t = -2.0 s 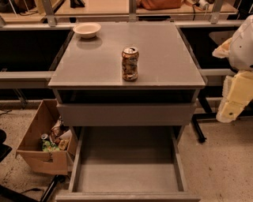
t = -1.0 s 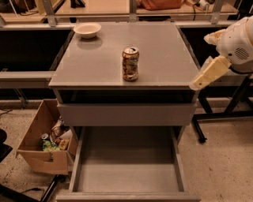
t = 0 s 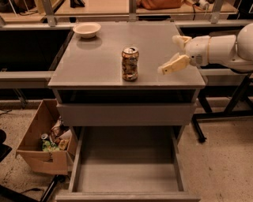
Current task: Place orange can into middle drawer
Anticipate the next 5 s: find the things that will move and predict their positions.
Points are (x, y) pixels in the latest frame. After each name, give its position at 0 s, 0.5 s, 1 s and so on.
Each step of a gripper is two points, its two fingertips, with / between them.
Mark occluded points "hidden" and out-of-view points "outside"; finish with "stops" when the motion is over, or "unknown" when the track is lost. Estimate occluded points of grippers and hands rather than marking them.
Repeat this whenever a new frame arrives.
orange can: (130, 64) (130, 64) (130, 64) (130, 63) (129, 60) (129, 60) (135, 52) (142, 39) (148, 61) (151, 94) (146, 113)
robot gripper: (160, 71)/(174, 39) (149, 69)/(159, 38) (138, 68)/(143, 37) (131, 64)/(133, 42) (126, 60)/(129, 47) (126, 60)/(129, 47) (132, 52)/(135, 37) (138, 44)/(142, 22) (143, 67)/(148, 45) (145, 100)/(150, 78) (141, 118)/(145, 98)

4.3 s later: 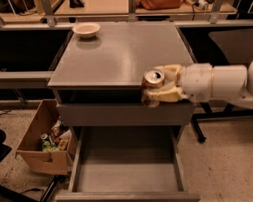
orange can: (152, 88) (148, 107) (143, 126) (137, 133) (131, 139) (127, 144) (123, 148) (118, 154) (116, 157) (116, 158) (116, 159)
robot gripper: (147, 94)/(152, 72) (142, 112)/(147, 92) (138, 131)/(142, 112) (132, 137)/(136, 120) (127, 143)/(130, 128) (123, 147)/(126, 134) (119, 153)/(121, 138) (114, 159)/(116, 145) (113, 161)/(115, 147) (113, 162)/(115, 148) (112, 163)/(115, 149)

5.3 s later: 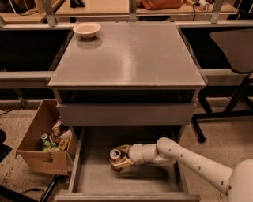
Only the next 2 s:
robot gripper: (113, 165)/(115, 149) (117, 176)/(117, 142) (121, 187)/(117, 145) (134, 196)/(124, 152) (149, 200)/(134, 158)

